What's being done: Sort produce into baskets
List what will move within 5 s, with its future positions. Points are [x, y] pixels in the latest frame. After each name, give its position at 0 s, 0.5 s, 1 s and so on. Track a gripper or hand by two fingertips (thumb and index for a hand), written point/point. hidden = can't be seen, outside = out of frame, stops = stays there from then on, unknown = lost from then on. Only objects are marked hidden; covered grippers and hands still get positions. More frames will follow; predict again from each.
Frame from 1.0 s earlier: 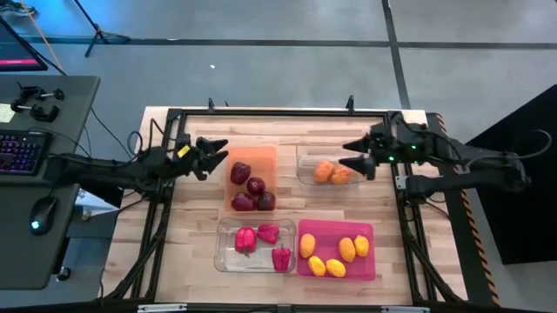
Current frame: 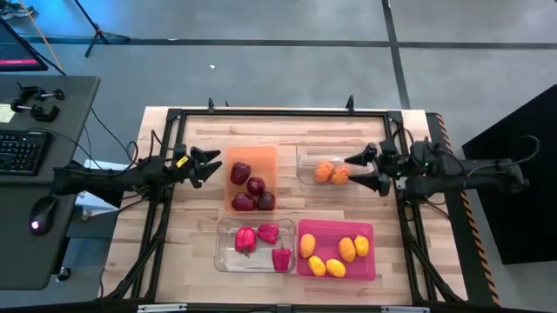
human hand: outside outside outside outside outside outside outside outside outside [26, 221]/[40, 223] [39, 199]/[54, 199]
robot's right gripper: [348, 175]/[345, 159] [358, 181]/[353, 165] [356, 189]/[352, 172] [351, 191]/[350, 173] stops

